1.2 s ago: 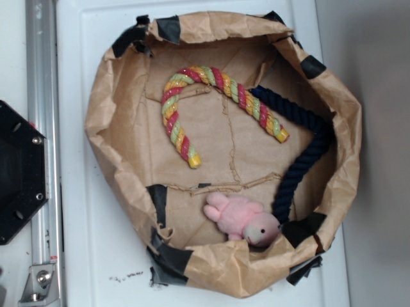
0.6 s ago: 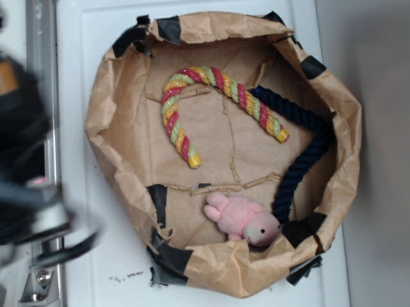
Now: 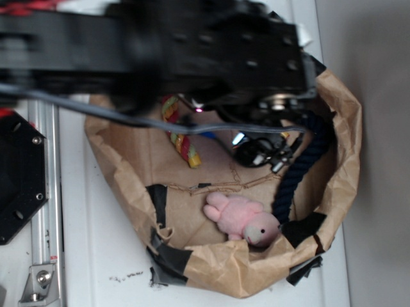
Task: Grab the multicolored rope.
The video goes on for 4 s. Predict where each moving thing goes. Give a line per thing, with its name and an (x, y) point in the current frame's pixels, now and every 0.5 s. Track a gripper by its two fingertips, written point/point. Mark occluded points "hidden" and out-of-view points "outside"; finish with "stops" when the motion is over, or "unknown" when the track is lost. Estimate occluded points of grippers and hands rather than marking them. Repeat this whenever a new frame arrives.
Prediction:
multicolored twisted rope: (214, 104) (214, 104) (214, 104) (214, 104) (216, 106) (219, 109) (222, 113) (228, 124) (233, 135)
robot's right gripper: (197, 99)/(244, 144) (186, 80)/(235, 111) (173, 64)/(221, 99) (174, 64)/(221, 100) (162, 55)/(198, 85) (170, 58)/(188, 74) (184, 68)/(199, 84) (213, 111)/(227, 131) (204, 98)/(218, 122)

